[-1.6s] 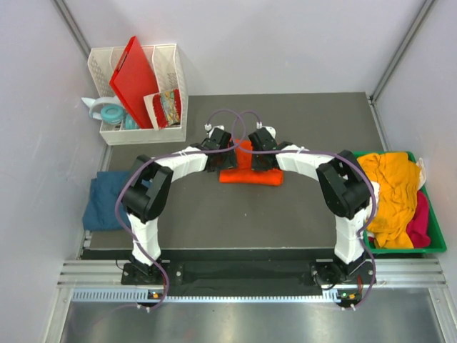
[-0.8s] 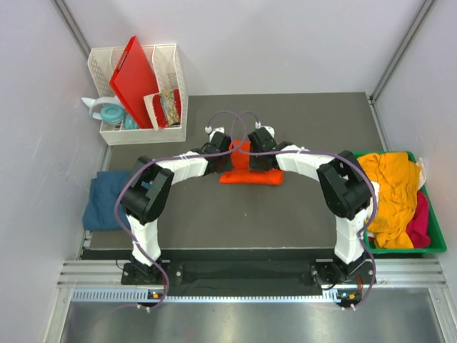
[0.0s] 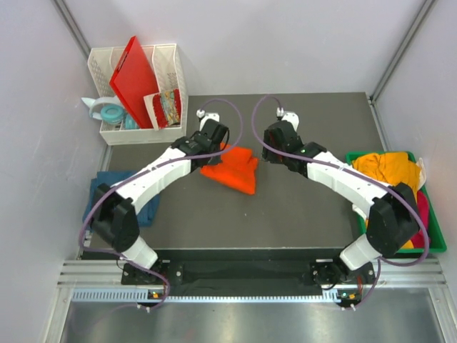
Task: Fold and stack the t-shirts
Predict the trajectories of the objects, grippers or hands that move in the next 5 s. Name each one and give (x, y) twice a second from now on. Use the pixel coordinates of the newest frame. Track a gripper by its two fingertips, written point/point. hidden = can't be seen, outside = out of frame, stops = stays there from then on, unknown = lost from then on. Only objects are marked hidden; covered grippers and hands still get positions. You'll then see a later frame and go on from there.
orange t-shirt: (231, 167) (199, 185) (168, 202) (160, 198) (163, 195) (177, 181) (169, 185) (152, 192) (145, 191) (141, 193) (136, 195)
robot's left gripper: (212, 158)/(212, 158) (182, 170)/(183, 170) (158, 182)/(159, 182) (147, 179)/(148, 179) (149, 175)/(150, 175) (162, 164)/(163, 164) (165, 175)/(166, 175) (134, 175)/(135, 174) (125, 177)/(126, 176) (113, 191)/(113, 191) (102, 203)/(102, 203)
robot's right gripper: (264, 154)/(277, 155) (269, 170)/(282, 171) (266, 174)/(278, 175) (267, 177)/(279, 178) (265, 177)/(278, 178) (264, 178)/(276, 179) (263, 181)/(275, 181) (262, 183)/(274, 183) (263, 185)/(274, 185) stops

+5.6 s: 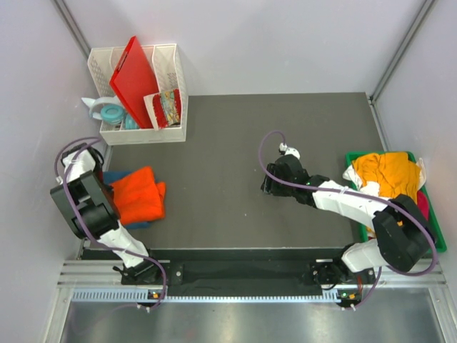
robot's left gripper: (105, 215)/(109, 211) (107, 198)/(123, 181) (166, 181)/(188, 168) (221, 175)/(246, 172) (212, 168)/(237, 165) (203, 168)/(228, 166) (201, 164)/(226, 162) (203, 157)/(227, 158) (222, 143)/(245, 148) (216, 134)/(240, 138) (179, 127)/(204, 129)
robot's right gripper: (262, 187)/(273, 188) (263, 187)/(275, 188) (260, 177)/(274, 178) (261, 178)/(280, 181) (254, 179)/(278, 181) (251, 179)/(277, 179) (249, 177)/(275, 178) (249, 174)/(275, 176) (246, 175)/(271, 180) (238, 164)/(264, 167) (249, 154)/(277, 155)

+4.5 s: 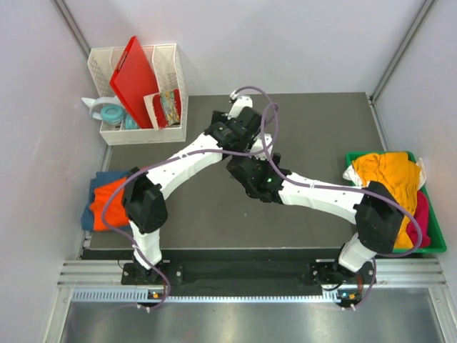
orange t-shirt: (129, 199) (129, 199) (129, 199) (129, 199) (129, 199) (129, 199) (129, 199) (127, 197) (128, 195) (117, 198) (114, 200)
robot's left gripper: (215, 134)/(239, 138) (175, 125)/(201, 126) (116, 138)/(143, 133) (79, 186)/(104, 174) (79, 218)/(99, 203) (91, 218)/(109, 204) (104, 210)/(104, 210) (99, 194)/(99, 194) (106, 184)/(106, 184) (84, 202)/(84, 202) (74, 206)/(95, 199)
robot's right gripper: (239, 165)/(265, 167) (250, 153)/(278, 155) (260, 150)/(287, 152) (259, 151)/(287, 151) (252, 152)/(279, 150) (250, 153)/(277, 152) (250, 156)/(277, 155) (247, 161)/(273, 160) (250, 165)/(276, 164) (255, 168)/(281, 168) (254, 169)/(280, 168)

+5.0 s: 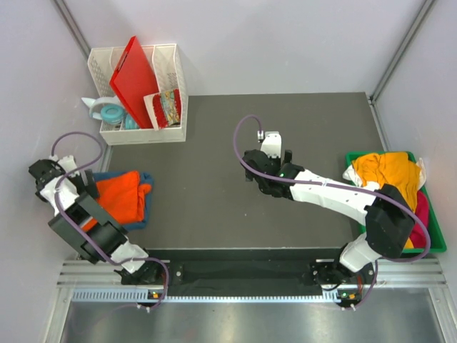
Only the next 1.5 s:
robot's left gripper: (74, 205)/(97, 197) (96, 181)/(96, 181) (131, 198)/(131, 198) (138, 209)/(138, 209)

